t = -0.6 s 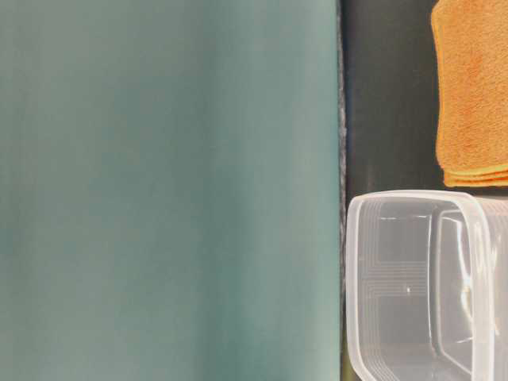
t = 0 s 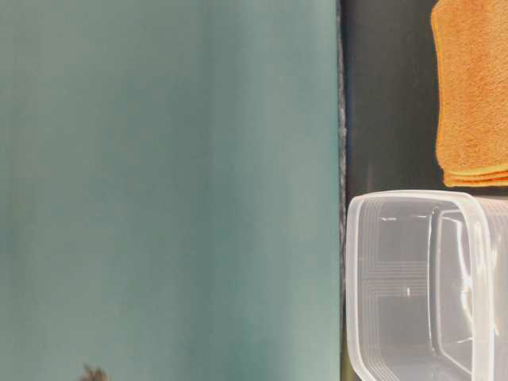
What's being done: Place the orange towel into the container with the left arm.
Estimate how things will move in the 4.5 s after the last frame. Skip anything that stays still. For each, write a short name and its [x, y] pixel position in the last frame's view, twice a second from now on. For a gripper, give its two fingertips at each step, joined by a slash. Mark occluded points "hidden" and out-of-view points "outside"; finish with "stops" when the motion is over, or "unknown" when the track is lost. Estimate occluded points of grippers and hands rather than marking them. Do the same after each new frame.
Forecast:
orange towel: [478, 89] [478, 89] [478, 89] [478, 89] [481, 88] [483, 85] [274, 105] [302, 277] [337, 297] [435, 290]
black and white robot gripper: [87, 367]/[100, 370] [172, 250]/[183, 258] [258, 134]/[266, 146] [407, 46]/[414, 61] [501, 52]/[506, 60] [503, 58]/[503, 63] [237, 101]/[240, 107] [271, 283]/[275, 290] [308, 311]/[312, 319] [299, 300]/[328, 333]

